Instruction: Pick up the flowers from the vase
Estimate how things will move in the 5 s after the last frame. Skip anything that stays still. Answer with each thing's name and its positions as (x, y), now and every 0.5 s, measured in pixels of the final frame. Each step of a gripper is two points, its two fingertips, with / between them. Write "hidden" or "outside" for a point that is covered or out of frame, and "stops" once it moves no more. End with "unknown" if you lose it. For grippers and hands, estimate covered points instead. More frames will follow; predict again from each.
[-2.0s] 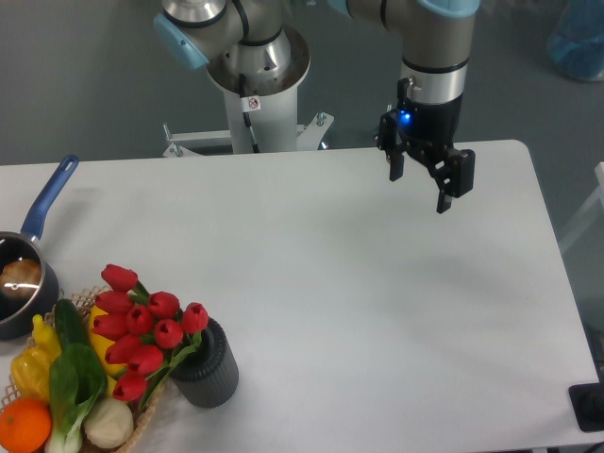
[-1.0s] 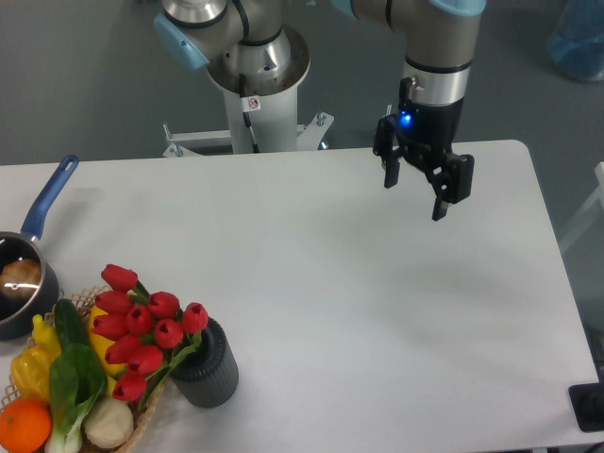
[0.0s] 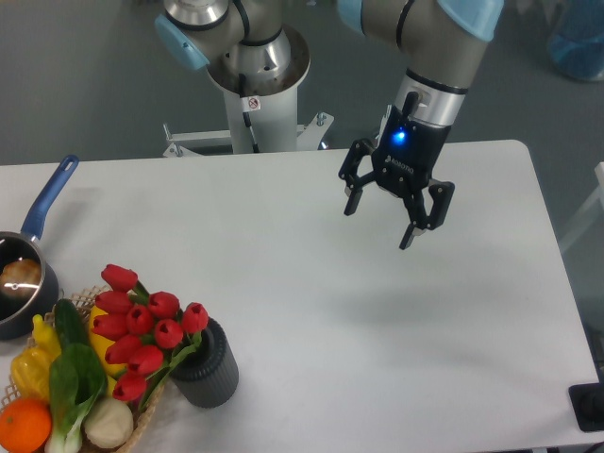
gripper: (403, 244)/(351, 213) (374, 270)/(324, 234) (319, 294)/(277, 252) (273, 309)/(236, 262) (247, 323)/(214, 273) (223, 334)/(193, 282) (211, 348)/(183, 295) (196, 361)/(170, 306) (190, 361)/(165, 307) (184, 358)/(164, 314) (178, 353)/(165, 323)

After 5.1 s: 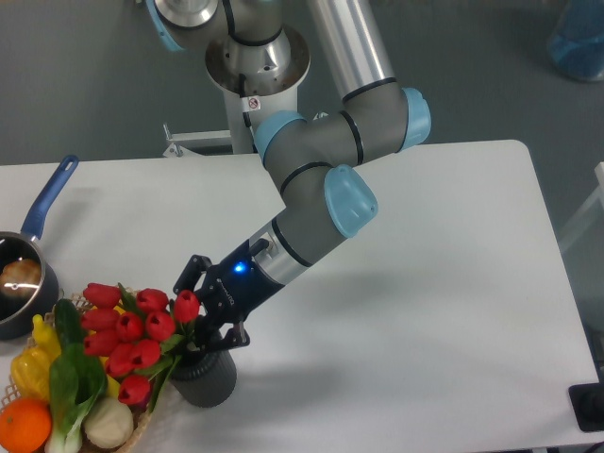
red tulip bouquet: (145, 343) (145, 342) (148, 341) (149, 342) (150, 338) (152, 328) (153, 318) (155, 310) (158, 298) (160, 286) (161, 273)
gripper: (177, 351)/(165, 325) (177, 349)/(166, 325) (178, 347)/(169, 327) (179, 345)/(171, 328) (175, 343)/(167, 326) (178, 334)/(169, 317) (176, 329)/(167, 311) (178, 324)/(169, 306) (179, 317)/(169, 299) (182, 306)/(172, 288) (179, 299)/(168, 280)

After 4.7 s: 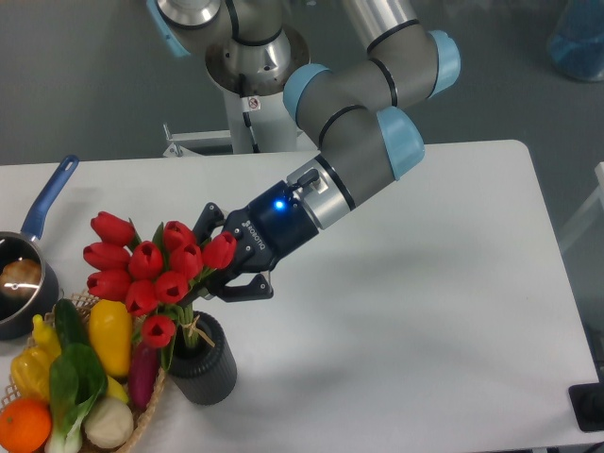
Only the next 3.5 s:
red tulip bouquet: (160, 282) (162, 265) (165, 250) (166, 230) (189, 220) (236, 217) (274, 216) (296, 218)
gripper: (181, 304)/(170, 285) (178, 289)/(167, 270) (184, 282)/(172, 263) (184, 260)/(170, 241) (189, 252)/(175, 233) (245, 252)/(229, 234) (285, 250)/(267, 232) (303, 250)/(285, 233)

